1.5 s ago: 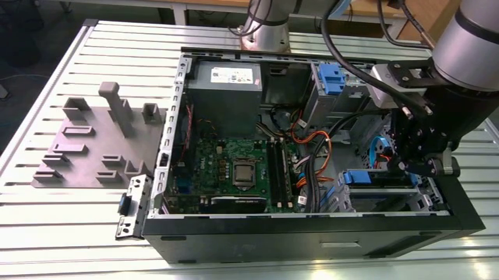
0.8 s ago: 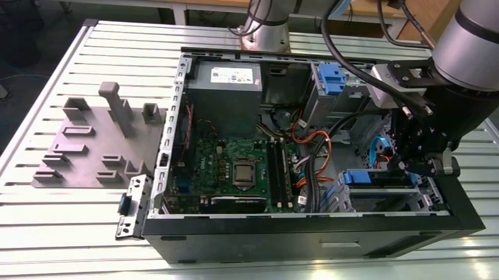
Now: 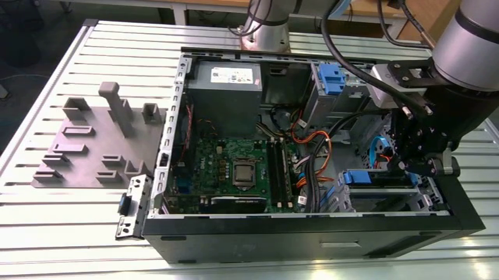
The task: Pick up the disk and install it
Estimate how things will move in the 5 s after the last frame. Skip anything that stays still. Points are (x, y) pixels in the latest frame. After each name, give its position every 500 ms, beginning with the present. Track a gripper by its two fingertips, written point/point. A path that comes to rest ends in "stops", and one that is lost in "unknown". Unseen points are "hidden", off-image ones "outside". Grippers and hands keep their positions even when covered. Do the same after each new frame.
gripper: (396, 169)/(396, 170) (395, 169)/(396, 170) (390, 169)/(390, 170) (391, 168)/(391, 168) (394, 164)/(394, 165) (392, 162)/(392, 162) (392, 159)/(392, 160) (392, 157)/(393, 157) (393, 154)/(393, 154) (391, 151)/(391, 151) (391, 149)/(391, 149)

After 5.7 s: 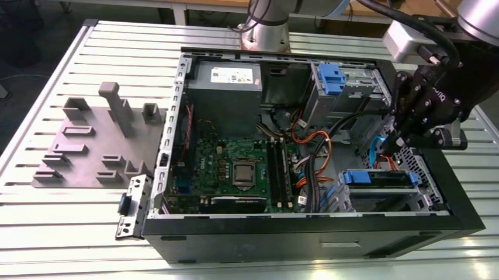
gripper: (391, 148)/(391, 148) (391, 148)/(392, 148) (389, 144)/(392, 151) (387, 142)/(392, 153) (384, 143)/(389, 154) (383, 142)/(387, 153) (383, 144)/(385, 147) (383, 145)/(385, 148) (383, 149)/(385, 152) (383, 154)/(385, 157) (382, 157)/(383, 160)

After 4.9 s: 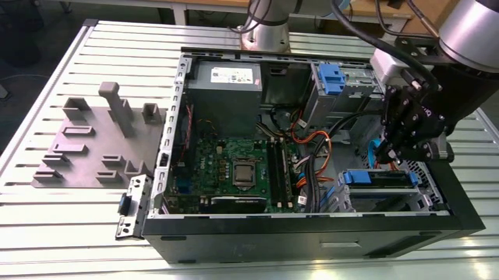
gripper: (382, 156)/(384, 160) (382, 159)/(383, 162) (382, 161)/(383, 164) (382, 163)/(384, 166) (383, 165)/(384, 169) stops

